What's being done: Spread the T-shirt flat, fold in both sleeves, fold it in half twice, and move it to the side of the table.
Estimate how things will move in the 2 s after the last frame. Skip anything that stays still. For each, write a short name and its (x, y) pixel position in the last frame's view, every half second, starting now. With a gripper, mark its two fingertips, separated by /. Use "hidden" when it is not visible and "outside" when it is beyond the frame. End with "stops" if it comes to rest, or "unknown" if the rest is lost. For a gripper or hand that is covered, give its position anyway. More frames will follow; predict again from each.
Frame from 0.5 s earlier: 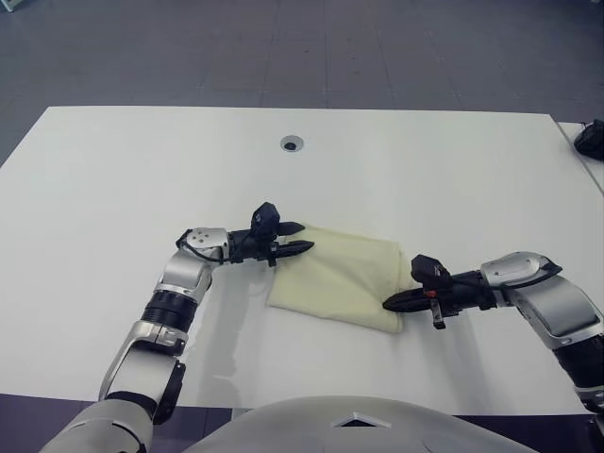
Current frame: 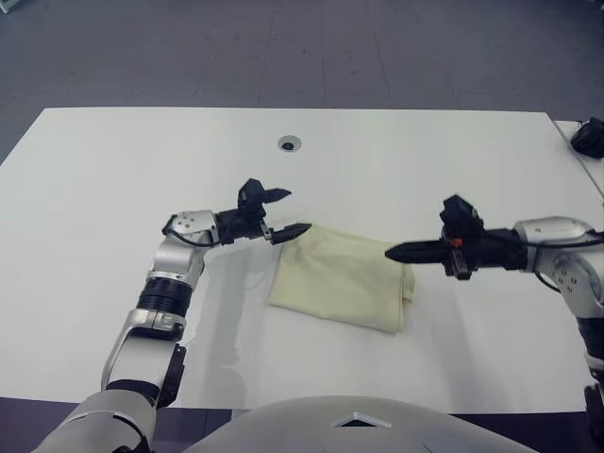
folded pale yellow T-shirt: (341, 277) (345, 265) (475, 223) (501, 214) (501, 214)
left gripper: (292, 193)/(311, 225) (215, 106)/(261, 138) (209, 115)/(261, 138) (217, 112)/(275, 129) (215, 110)/(276, 126)
right gripper: (385, 255)/(385, 253) (329, 253)/(329, 251) (469, 208)/(473, 207) (472, 166)/(497, 164) (415, 168)/(465, 160)

